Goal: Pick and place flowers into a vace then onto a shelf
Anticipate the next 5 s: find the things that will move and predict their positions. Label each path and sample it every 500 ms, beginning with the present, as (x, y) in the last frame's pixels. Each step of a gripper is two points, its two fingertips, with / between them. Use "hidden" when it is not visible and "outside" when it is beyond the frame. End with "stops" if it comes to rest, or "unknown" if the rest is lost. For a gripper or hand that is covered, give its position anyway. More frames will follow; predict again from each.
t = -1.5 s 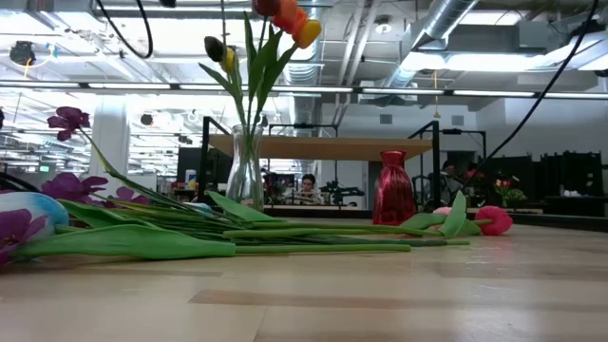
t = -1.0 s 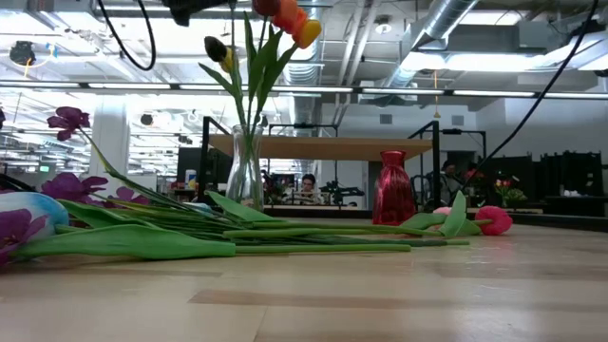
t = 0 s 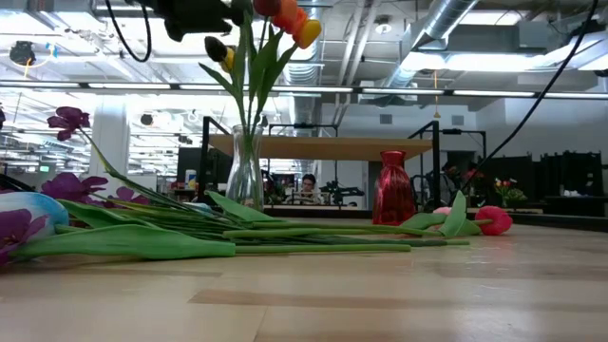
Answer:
red tulip: (399, 226) (399, 226) (399, 226) (399, 226) (399, 226) (399, 226) (399, 226) (399, 226) (401, 227) (419, 222) (469, 179)
robot's left gripper: (230, 30)/(231, 19) (205, 35)/(206, 22) outside outside outside outside outside stops
robot's right gripper: outside outside outside outside (431, 88)/(423, 111) (505, 193)/(485, 184) (502, 248)/(482, 226) (474, 227)/(461, 214) (489, 240)/(477, 230) (494, 243)/(493, 243) (532, 204)/(532, 204)

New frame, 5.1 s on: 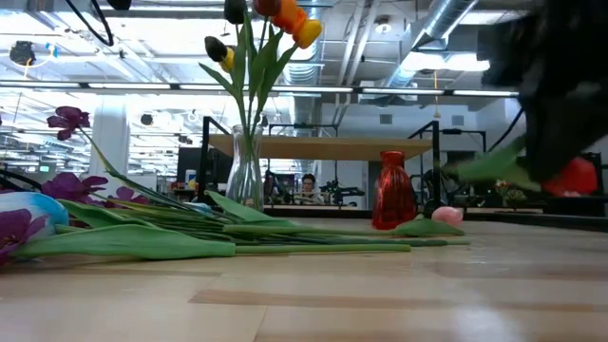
red tulip: (480, 169) (434, 96) (389, 31) (319, 9) hidden hidden hidden hidden hidden hidden hidden
robot's right gripper: (529, 183)/(528, 182) (484, 112)/(484, 112) (433, 54)/(432, 53) outside outside outside outside outside outside outside outside

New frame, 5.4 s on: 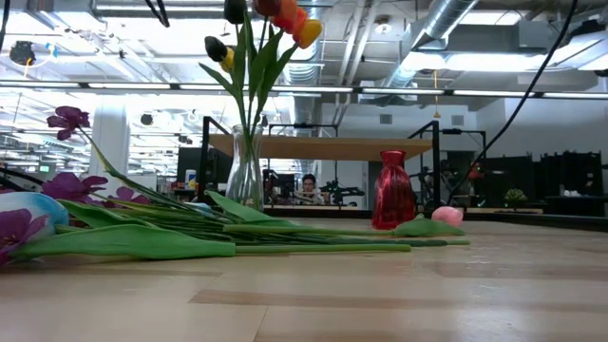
red tulip: hidden (99, 5) hidden hidden (149, 13) (163, 15) (184, 18) (204, 22) (223, 31) (230, 41) (229, 46)
robot's left gripper: outside outside outside outside outside outside outside outside (223, 0)/(223, 0) (230, 15)/(231, 14) (235, 22)/(236, 19)
robot's right gripper: outside outside outside (353, 24)/(353, 24) (325, 31)/(325, 31) (330, 30)/(330, 30) (322, 40)/(322, 40) stops

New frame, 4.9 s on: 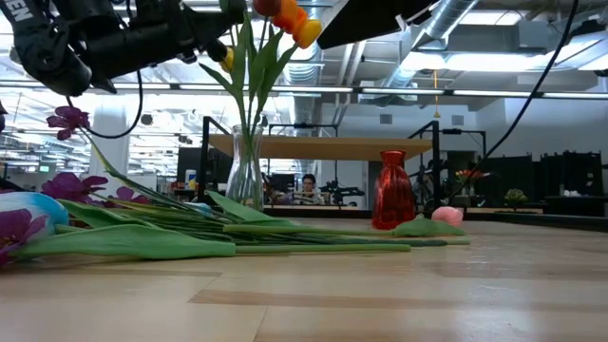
robot's left gripper: (234, 20)/(235, 18) (224, 16)/(225, 11) (228, 25)/(228, 18) (213, 27)/(213, 22) (200, 22)/(200, 17) (176, 37)/(174, 28) (185, 69)/(187, 63) (204, 76)/(208, 72) (216, 80)/(221, 77) (219, 76)/(224, 72) (220, 74)/(222, 73)

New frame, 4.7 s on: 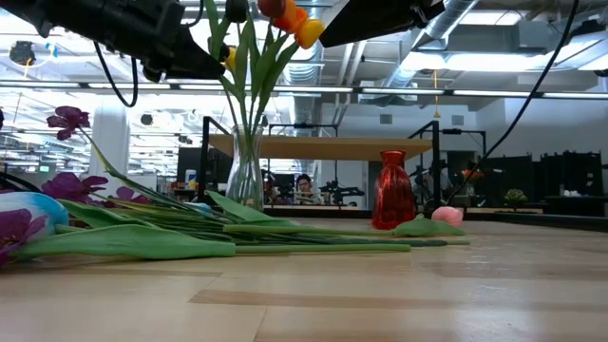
red tulip: (220, 49) (223, 53) (225, 58) (225, 75) (229, 88) (232, 95) (235, 103) stops
robot's left gripper: (219, 75)/(223, 72) (221, 74)/(222, 73) (223, 74)/(223, 74) (220, 81)/(220, 81) (220, 81)/(221, 79) (221, 87)/(224, 85) (214, 93)/(216, 89) (196, 53)/(193, 43) (145, 11)/outside outside outside
robot's right gripper: (323, 43)/(323, 43) (323, 43)/(323, 43) (323, 43)/(323, 43) (323, 43)/(323, 43) (323, 43)/(323, 43) (323, 43)/(323, 43) (323, 43)/(323, 43) (321, 44)/(321, 44) (356, 87)/(356, 87) (433, 159)/(433, 159) (437, 177)/(433, 173)

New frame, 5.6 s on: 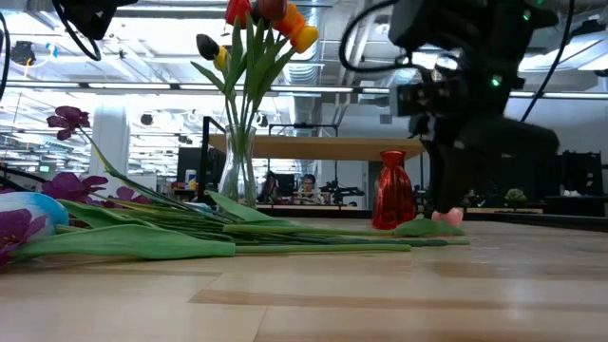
pink tulip: (367, 228) (367, 228) (392, 179) (418, 129) (396, 141) (295, 19) (299, 36) (303, 53) (287, 52) (304, 33) (340, 15)
robot's right gripper: (437, 210)/(432, 205) (435, 236)/(429, 231) (440, 244)/(439, 243) (424, 132)/(424, 132) (420, 117)/(420, 117) outside outside outside outside outside outside

